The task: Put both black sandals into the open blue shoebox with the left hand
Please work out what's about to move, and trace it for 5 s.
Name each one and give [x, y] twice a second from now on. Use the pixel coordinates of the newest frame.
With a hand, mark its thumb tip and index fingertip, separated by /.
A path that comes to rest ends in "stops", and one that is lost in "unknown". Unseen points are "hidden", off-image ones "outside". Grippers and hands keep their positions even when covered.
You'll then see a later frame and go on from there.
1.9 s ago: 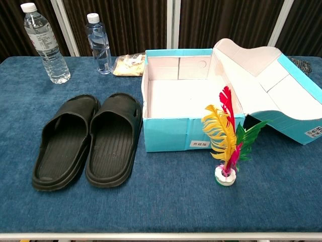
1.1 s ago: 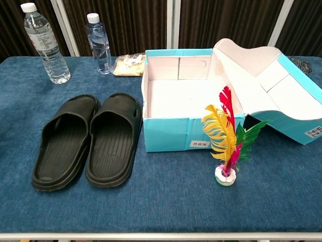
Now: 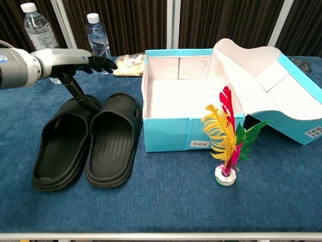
black sandal: [114, 140] [114, 140] [109, 138] [99, 89] [124, 38] [173, 30] [194, 57] [200, 75] [199, 84] [196, 90] [194, 93]
black sandal: [65, 143] [65, 143] [58, 148] stops
left robot hand: [99, 110]/[112, 72] [101, 123]/[109, 90] [99, 121]/[110, 97] [82, 76]/[85, 56] [106, 29]/[107, 10] [156, 25]/[154, 5] [177, 52]/[172, 32] [184, 73]/[179, 51] [183, 88]/[180, 63] [182, 99]/[178, 76] [182, 88]/[180, 47]

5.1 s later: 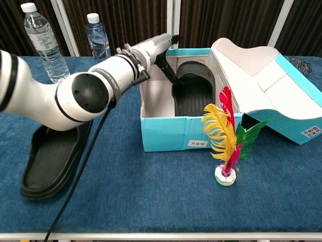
black sandal: [57, 149] [57, 149] [57, 149] [57, 149] [56, 151] [62, 140] [83, 92] [135, 30] [159, 49] [163, 67] [163, 80]
left robot hand: [182, 85]/[180, 40] [132, 54]/[123, 16] [65, 89]/[75, 51] [51, 122]/[68, 87] [58, 128]/[74, 103] [61, 115]/[70, 94] [77, 71]/[81, 54] [126, 15]/[129, 3] [151, 28]/[148, 12] [155, 48]/[150, 32] [156, 66]/[151, 48]

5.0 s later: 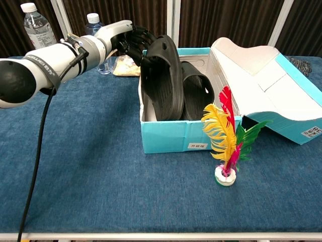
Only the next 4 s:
black sandal: [194, 93] [193, 95] [193, 100] stops
black sandal: [163, 80] [158, 91] [160, 96] [158, 92] stops
left robot hand: [156, 66]/[151, 48] [150, 82]/[151, 64] [151, 88]/[154, 69] [148, 83]/[159, 46] [157, 85]/[160, 51] [156, 91]/[161, 63] [147, 88]/[156, 61] [124, 56]/[133, 25] outside

